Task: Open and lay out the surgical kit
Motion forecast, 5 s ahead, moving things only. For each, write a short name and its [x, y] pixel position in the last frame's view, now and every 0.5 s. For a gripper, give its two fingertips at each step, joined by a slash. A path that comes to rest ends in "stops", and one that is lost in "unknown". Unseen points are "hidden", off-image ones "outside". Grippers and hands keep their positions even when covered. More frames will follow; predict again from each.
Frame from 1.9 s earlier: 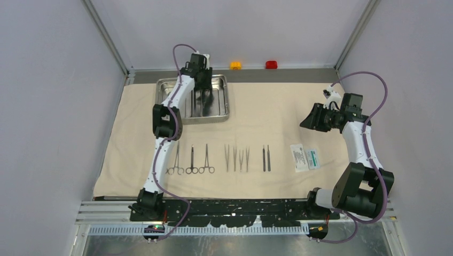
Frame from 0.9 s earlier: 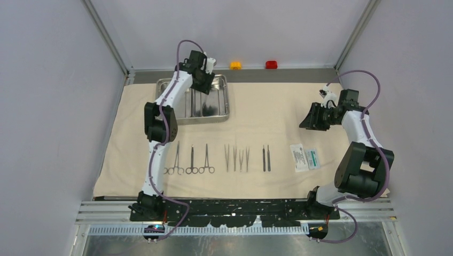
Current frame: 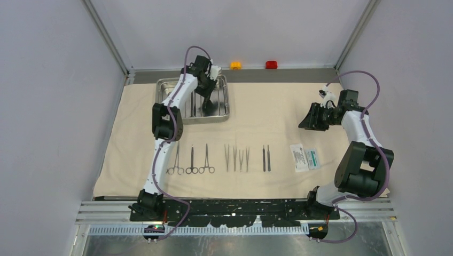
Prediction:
robot's left gripper: [206, 97]/[210, 99] [210, 99]/[211, 99] [215, 100]/[215, 100] [207, 105]/[207, 106] [198, 101]/[198, 102] [200, 90]/[200, 90] [202, 86]/[204, 88] [203, 83]/[208, 86] [202, 81]/[210, 83] [205, 86]/[213, 88] [207, 87]/[212, 87]

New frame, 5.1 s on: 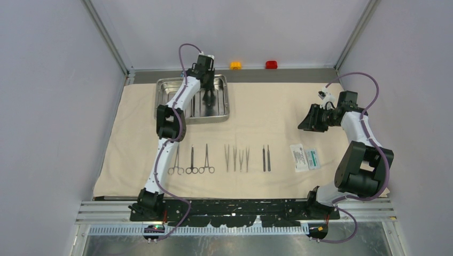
dark metal scalpel handle: [209, 97] [209, 97] [208, 96] [206, 90] [207, 90] [229, 110] [256, 134] [273, 147] [277, 151] [276, 155] [275, 156]
robot's left gripper: [207, 87]/[211, 87] [209, 87]/[210, 87] [209, 87]/[210, 87] [209, 80]/[209, 81] [210, 81]/[210, 81] [239, 92]/[240, 92] [267, 129]/[267, 129] [272, 137]/[273, 137] [276, 143]/[277, 143] [276, 145]/[276, 145] [273, 146]/[274, 146]
robot's right gripper: [299, 127]/[304, 128] [299, 127]/[304, 128] [299, 127]/[304, 128] [299, 127]/[304, 128] [299, 126]/[304, 127] [300, 122]/[306, 123] [310, 127]/[317, 128] [316, 130]/[323, 132] stops

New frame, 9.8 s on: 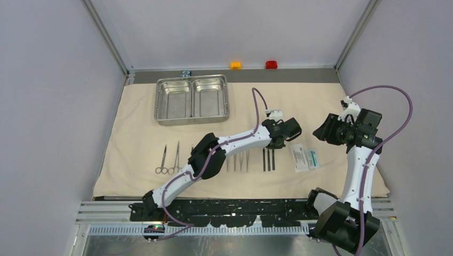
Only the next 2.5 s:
robot's left gripper: [272, 145]/[274, 145] [271, 142]/[275, 142] [263, 114]/[269, 117] [178, 82]/[200, 85] [138, 99]/[160, 98] [146, 107]/[170, 111]
robot's right gripper: [314, 133]/[321, 134] [314, 132]/[321, 134] [313, 127]/[322, 130] [299, 117]/[311, 117] [292, 111]/[309, 110] [289, 118]/[306, 113]

